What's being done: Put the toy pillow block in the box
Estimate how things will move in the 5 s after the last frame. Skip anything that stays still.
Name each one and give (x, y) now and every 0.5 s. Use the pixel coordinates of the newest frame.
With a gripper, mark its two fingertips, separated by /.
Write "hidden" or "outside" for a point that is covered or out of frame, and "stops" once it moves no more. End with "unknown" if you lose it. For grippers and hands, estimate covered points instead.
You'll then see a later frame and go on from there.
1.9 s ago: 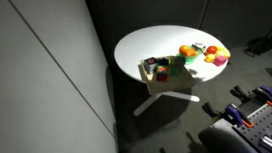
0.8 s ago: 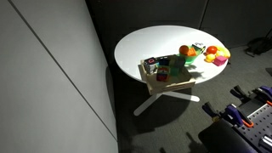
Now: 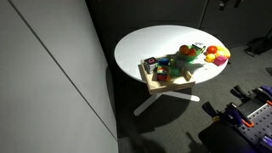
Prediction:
gripper: (236, 8)/(222, 11) (233, 15)/(220, 18) (234, 16)/(221, 20) (234, 17)/(221, 21) (229, 27)/(216, 30) (221, 34)/(209, 37) (215, 38)/(204, 41) (210, 38)/(199, 41) (207, 39)/(196, 43) stops

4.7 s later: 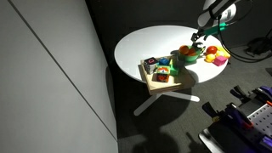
black and white patterned pillow block: (198, 48) (198, 48) (198, 48) (198, 48) (199, 48) (199, 48) (198, 46) (196, 42) (194, 37) (193, 34) (193, 35)
gripper: (204, 40)/(194, 44) (205, 40)/(195, 44) (205, 41)/(195, 44) (205, 41)/(195, 45) (204, 43)/(195, 46) (203, 44)/(196, 47) (201, 43)/(198, 44) (198, 38)/(196, 39) (196, 31)/(194, 31) stops

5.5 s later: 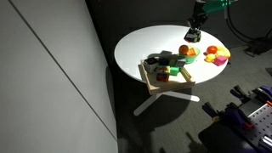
black and white patterned pillow block: (193, 36) (192, 36) (187, 38) (179, 40) (175, 46) (170, 51) (168, 55) (168, 58) stops
gripper: (195, 33)/(193, 33) (195, 33)/(193, 33) (190, 34)/(188, 35) (180, 35)/(178, 36) (173, 39)/(171, 40) (171, 46)/(169, 47) (172, 51)/(169, 53) (176, 49)/(168, 55) (175, 45)/(166, 51) (181, 43)/(171, 49) (193, 40)/(182, 47)

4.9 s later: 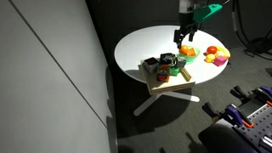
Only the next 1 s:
gripper: (191, 41)/(180, 48) (202, 36)/(190, 42) (213, 29)/(200, 36)

